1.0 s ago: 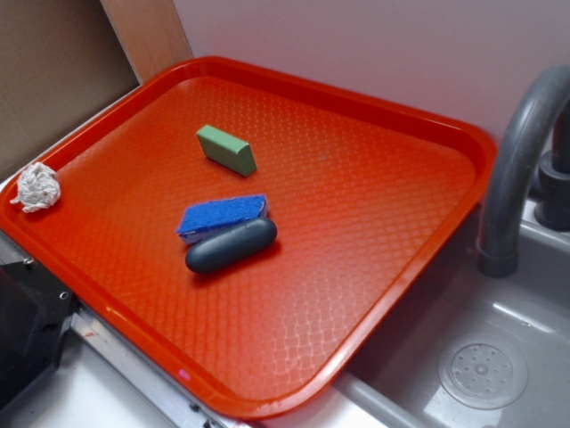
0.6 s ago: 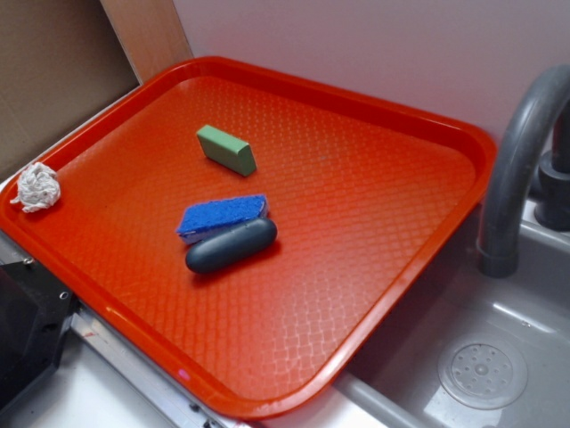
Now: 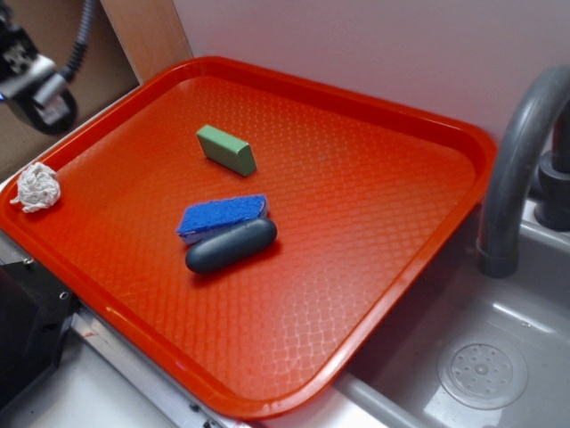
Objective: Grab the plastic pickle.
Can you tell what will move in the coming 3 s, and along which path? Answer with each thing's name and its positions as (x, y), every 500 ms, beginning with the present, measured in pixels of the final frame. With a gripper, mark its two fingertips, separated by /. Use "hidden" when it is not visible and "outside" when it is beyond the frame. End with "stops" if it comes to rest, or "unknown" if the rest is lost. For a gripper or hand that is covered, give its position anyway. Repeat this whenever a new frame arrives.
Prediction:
dark green plastic pickle: (232, 245) (232, 245) (232, 245) (242, 248) (248, 248) (166, 133) (100, 37)
blue sponge: (223, 218) (223, 218) (223, 218) (260, 200) (267, 196) stops
robot's right gripper: (22, 83)/(64, 107) (143, 166)/(192, 198) (203, 219)/(246, 260) (221, 247)/(261, 291) (227, 252)/(256, 285) (149, 142)/(176, 162) (85, 46)/(114, 54)

